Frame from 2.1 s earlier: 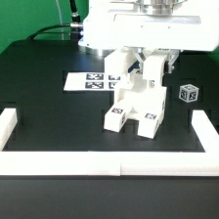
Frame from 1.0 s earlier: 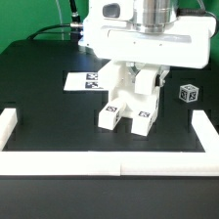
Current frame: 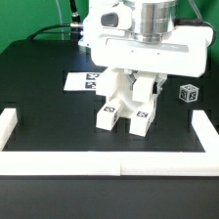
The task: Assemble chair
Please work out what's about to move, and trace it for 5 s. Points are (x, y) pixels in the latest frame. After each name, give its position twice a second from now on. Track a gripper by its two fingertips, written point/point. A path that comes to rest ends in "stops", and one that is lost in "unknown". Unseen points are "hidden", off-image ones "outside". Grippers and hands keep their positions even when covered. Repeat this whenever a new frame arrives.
white chair assembly: (129, 94) (130, 91) (130, 89) (129, 90) (127, 91) stops
gripper: (138, 91)/(153, 93) (130, 90)/(160, 94) (129, 90)/(162, 94) (126, 91)/(160, 96) (118, 103)/(152, 106) (119, 93)/(154, 96) (125, 77)/(160, 81) (142, 60)/(179, 62) (171, 56)/(207, 59) (179, 49)/(213, 52) (178, 45)/(211, 48)

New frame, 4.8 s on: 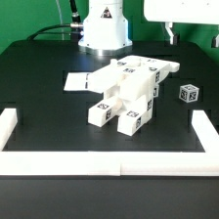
white chair assembly: (127, 91) (127, 91) (127, 91) (127, 91) (126, 91) (124, 92) (124, 93) (123, 93) (120, 95) (111, 99) (104, 103)
gripper: (179, 45)/(211, 47) (176, 47)/(208, 49) (173, 56)/(202, 59) (171, 58)/(200, 61) (168, 63)/(196, 67) (167, 63)/(195, 66) (171, 61)/(200, 64) (168, 69)/(196, 73) (162, 72)/(191, 75) (157, 74)/(187, 76) (152, 76)/(182, 78)

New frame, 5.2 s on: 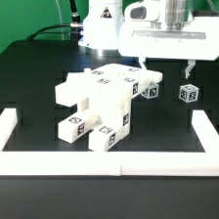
white cube nut with tags: (189, 93) (189, 93) (189, 93) (189, 93) (189, 93) (189, 93) (189, 93) (189, 93) (188, 92) (187, 92) (187, 88)
gripper: (150, 77)/(181, 79) (147, 78)/(178, 80) (168, 73)/(197, 76) (170, 73)/(199, 76) (179, 75)/(208, 76) (179, 79)/(207, 80) (177, 88)/(205, 88) (176, 91)/(204, 91) (175, 93)/(203, 94) (182, 94)/(194, 94) (183, 90)/(195, 90)

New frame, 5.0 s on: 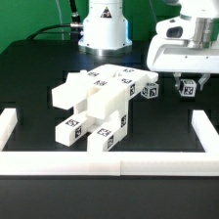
white cube nut with tags: (187, 88) (187, 64) (179, 53) (174, 50) (154, 51) (149, 54) (121, 58) (116, 61) (114, 69) (116, 70) (116, 70)
gripper: (183, 90)/(195, 90) (182, 66)/(195, 66) (179, 62)/(192, 62) (169, 53)/(184, 52) (151, 54)/(166, 53) (143, 59)/(158, 57) (110, 63)/(126, 60) (108, 65)/(124, 62) (107, 73)/(123, 71) (108, 75)/(124, 72) (109, 75)/(125, 73)

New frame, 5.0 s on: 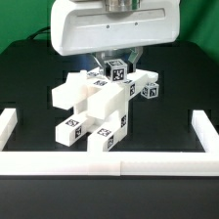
white chair assembly: (100, 105) (99, 104) (98, 104) (96, 104) (96, 104) (96, 104) (97, 105) (98, 106) (100, 107) (102, 107) (105, 108)
white cube nut with tags: (116, 70) (117, 71) (117, 72) (115, 74) (115, 74) (115, 74) (116, 74) (117, 74) (118, 74) (122, 74) (126, 75)
gripper: (109, 75)/(125, 73) (109, 75)/(125, 73) (110, 75)/(126, 73) (108, 78)/(124, 76) (107, 78)/(123, 76) (107, 78)/(123, 76) (107, 77)/(124, 77) (107, 76)/(124, 78) (109, 75)/(124, 79) (112, 75)/(124, 80) (117, 75)/(124, 80)

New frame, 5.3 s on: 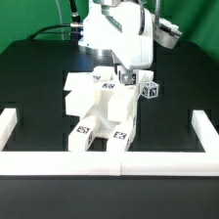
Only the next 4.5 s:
white chair assembly: (107, 108) (111, 109) (113, 109) (113, 109) (113, 109) (113, 109) (113, 109) (111, 109) (109, 109) (109, 109)
white cube nut with tags: (128, 76) (133, 77) (135, 77) (136, 77) (136, 77) (136, 77) (135, 77) (133, 77) (131, 77) (130, 76)
gripper: (120, 75)/(125, 81) (127, 75)/(127, 81) (130, 73)/(129, 84) (128, 71)/(141, 84) (121, 72)/(148, 82) (120, 74)/(157, 78) (113, 79)/(152, 78) (119, 80)/(142, 80) (123, 80)/(138, 80) (123, 79)/(138, 81)

